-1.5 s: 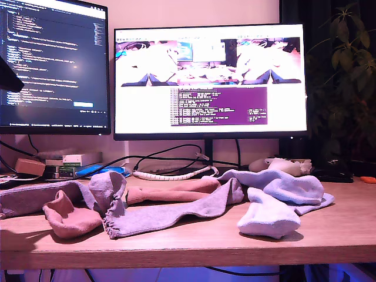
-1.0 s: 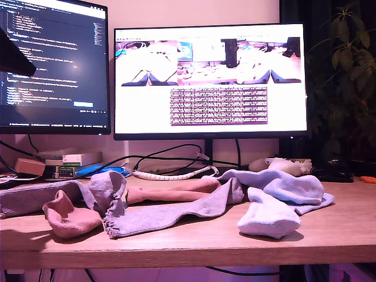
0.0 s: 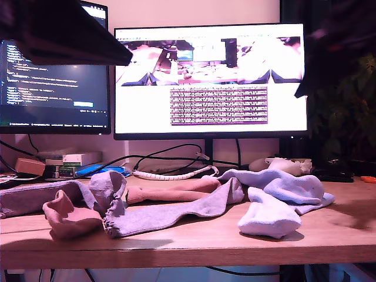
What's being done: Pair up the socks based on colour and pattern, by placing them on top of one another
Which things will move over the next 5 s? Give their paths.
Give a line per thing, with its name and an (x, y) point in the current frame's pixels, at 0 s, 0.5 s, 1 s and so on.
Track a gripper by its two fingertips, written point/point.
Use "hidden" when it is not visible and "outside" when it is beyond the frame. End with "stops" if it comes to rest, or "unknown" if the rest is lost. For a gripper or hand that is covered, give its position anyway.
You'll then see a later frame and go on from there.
light blue ribbed sock: (281, 186) (281, 185) (281, 185) (282, 178) (279, 148) (275, 116) (282, 102) (279, 34) (300, 32) (285, 106) (308, 156)
left gripper: (128, 63)/(132, 56) (128, 70)/(132, 63) (129, 77)/(132, 70) (126, 86)/(130, 79) (125, 89)/(129, 82) (124, 92)/(128, 85) (123, 93)/(127, 85) (121, 98)/(125, 90) (123, 95)/(127, 88) (156, 78)/(160, 69) (167, 110)/(172, 102)
right gripper: (295, 95)/(298, 98) (282, 128)/(286, 131) (270, 161)/(274, 164) (269, 172)/(274, 175) (281, 129)/(286, 131) (293, 83)/(297, 85) (286, 71)/(292, 72) (287, 12)/(293, 12) (311, 12)/(317, 12) (316, 68)/(322, 68) (337, 128)/(342, 128)

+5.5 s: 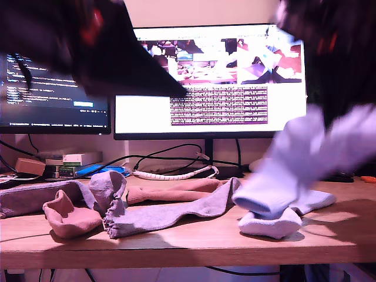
light blue ribbed sock: (310, 156) (314, 176) (320, 176) (314, 170) (308, 174) (299, 178) (294, 185) (286, 180) (282, 186) (278, 194) (276, 194)
light blue ribbed sock: (281, 213) (281, 214) (281, 214) (279, 214) (276, 214) (275, 214) (274, 214) (274, 214) (274, 216) (273, 219) (273, 219)
left gripper: (183, 97)/(186, 91) (228, 139)/(231, 134) (270, 159)/(273, 155) (263, 213)/(267, 210) (257, 214)/(261, 211) (254, 215)/(258, 211) (254, 215)/(258, 211) (252, 216)/(258, 211) (250, 212)/(261, 208) (248, 209)/(265, 204) (230, 121)/(235, 118)
right gripper: (325, 130)/(330, 130) (323, 164)/(327, 164) (334, 164)/(338, 164) (325, 155)/(330, 155) (313, 158)/(318, 158) (299, 165)/(305, 165) (295, 178)/(300, 178) (293, 158)/(299, 158) (295, 143)/(300, 144) (298, 129)/(302, 130) (285, 109)/(289, 111)

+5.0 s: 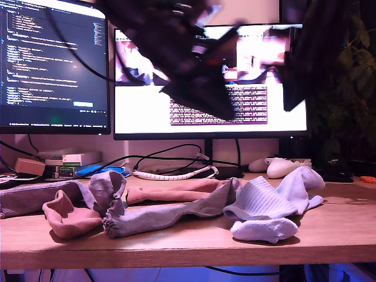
grey frilled sock: (172, 212) (172, 212) (172, 212) (172, 212) (172, 212) (172, 212) (172, 213) (176, 216) (184, 212) (177, 213) (176, 213)
grey frilled sock: (65, 194) (65, 194) (65, 194) (65, 194) (65, 194) (65, 194) (65, 194) (69, 196) (74, 198) stops
left gripper: (230, 121)/(235, 118) (152, 107)/(154, 106) (145, 135)/(147, 133) (137, 163)/(140, 160) (132, 190)/(136, 187) (139, 216)/(145, 213) (137, 217)/(143, 215) (150, 222)/(157, 219) (180, 227)/(186, 223) (184, 207)/(189, 203) (155, 139)/(159, 137)
right gripper: (285, 109)/(289, 111) (297, 24)/(300, 26) (275, 59)/(279, 61) (254, 94)/(257, 96) (233, 131)/(237, 133) (216, 177)/(221, 179) (220, 200)/(227, 202) (211, 196)/(218, 199) (197, 190)/(203, 191) (185, 167)/(189, 169) (197, 97)/(201, 99)

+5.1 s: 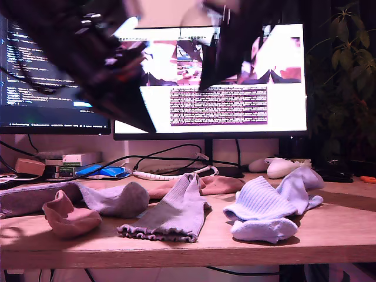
grey frilled sock: (74, 198) (74, 198) (75, 198) (78, 199) (97, 192) (152, 133) (170, 114) (171, 107) (179, 113) (184, 123) (170, 112)
pink sock: (71, 216) (71, 216) (71, 216) (72, 216) (79, 217) (93, 214) stops
left gripper: (152, 133)/(156, 130) (116, 145)/(121, 141) (121, 166)/(133, 161) (128, 191)/(156, 188) (146, 166)/(152, 163) (157, 61)/(162, 56) (165, 43)/(169, 37) (172, 34)/(178, 24) (172, 41)/(180, 23) (146, 37)/(153, 23) (109, 40)/(113, 35)
right gripper: (199, 90)/(203, 92) (214, 92)/(218, 94) (227, 109)/(232, 112) (229, 106)/(234, 110) (228, 106)/(233, 109) (212, 93)/(218, 97) (168, 31)/(188, 41) (173, 29)/(186, 38) (187, 45)/(189, 52) (192, 56)/(194, 61) (182, 33)/(185, 38)

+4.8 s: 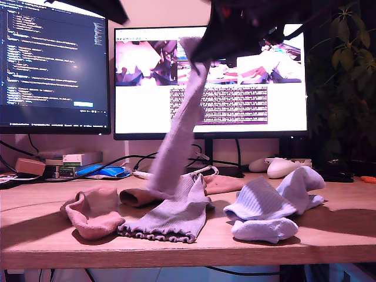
grey frilled sock: (182, 126) (159, 97) (152, 117) (159, 142) (170, 162) (184, 164) (162, 123) (145, 130) (149, 148) (171, 163) (185, 171)
left gripper: (123, 24)/(128, 20) (94, 55)/(99, 50) (97, 56)/(101, 51) (112, 69)/(116, 64) (131, 95)/(135, 91) (150, 132)/(154, 128) (150, 144)/(154, 139) (137, 149)/(141, 144) (124, 165)/(128, 160) (132, 184)/(136, 180) (152, 195)/(156, 191)
right gripper: (190, 57)/(193, 62) (175, 9)/(178, 14) (164, 34)/(166, 38) (168, 68)/(170, 72) (180, 96)/(182, 101) (194, 105)/(196, 110) (172, 58)/(174, 62) (156, 60)/(158, 64) (161, 81)/(164, 85) (180, 111)/(182, 115) (197, 125)/(198, 129)

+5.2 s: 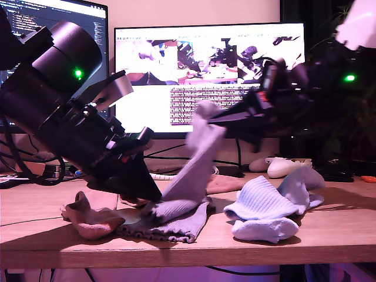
grey frilled sock: (190, 169) (191, 168) (200, 135) (221, 154) (212, 144) (200, 150) (204, 181) (200, 192) (196, 192) stops
left gripper: (157, 202)/(162, 196) (149, 200)/(154, 196) (146, 197)/(150, 191) (143, 179)/(147, 174) (138, 190)/(143, 184) (139, 189)/(144, 184) (143, 188)/(147, 183) (152, 188)/(156, 183) (158, 186)/(162, 180) (165, 180)/(169, 174) (174, 176)/(178, 170)
right gripper: (207, 119)/(209, 123) (206, 116)/(208, 120) (207, 66)/(212, 70) (212, 79)/(225, 82) (212, 58)/(223, 62) (198, 67)/(208, 71) (188, 117)/(195, 121) (183, 148)/(193, 154) (183, 140)/(202, 147) (207, 106)/(218, 108) (231, 65)/(237, 67)

